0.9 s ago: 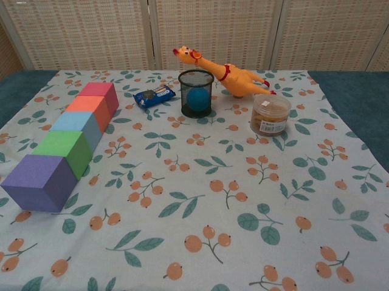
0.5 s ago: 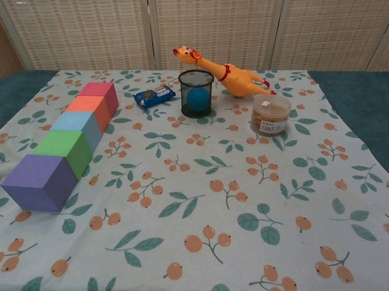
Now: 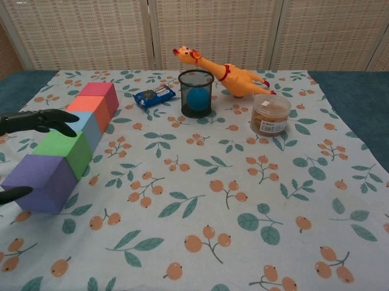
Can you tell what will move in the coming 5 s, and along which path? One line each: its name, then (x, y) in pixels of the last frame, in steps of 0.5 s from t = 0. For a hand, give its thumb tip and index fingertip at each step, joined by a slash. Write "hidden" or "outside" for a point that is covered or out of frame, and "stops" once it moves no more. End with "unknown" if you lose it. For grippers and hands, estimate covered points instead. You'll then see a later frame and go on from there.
purple foam cube: (40, 182) (40, 182) (32, 182) (7, 179) (1, 181) hidden hidden hidden hidden hidden hidden
green foam cube: (63, 155) (63, 155) (56, 154) (31, 150) (29, 152) (29, 152) (29, 152) (40, 150) (61, 157) (67, 153) (68, 153)
light blue foam cube: (77, 133) (77, 133) (72, 131) (53, 126) (48, 130) (48, 130) (48, 130) (52, 129) stops
left robot hand: (32, 189)/(79, 118) (76, 232)/(125, 166) (50, 232)/(97, 170) (0, 215)/(43, 153) outside outside outside (22, 154)/(46, 110) (35, 159)/(64, 109) (44, 132)/(70, 75) (67, 117)/(85, 73)

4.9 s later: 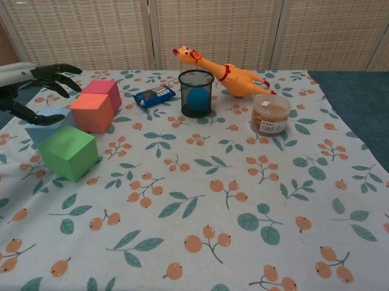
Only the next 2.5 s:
orange foam cube: (92, 112) (92, 112) (98, 111) (110, 117) (119, 128) (111, 131)
left robot hand: (64, 117)/(82, 72) (80, 118)/(95, 78) (85, 116)/(97, 79) (102, 127)/(119, 88) (99, 133)/(127, 83) (65, 115)/(92, 58)

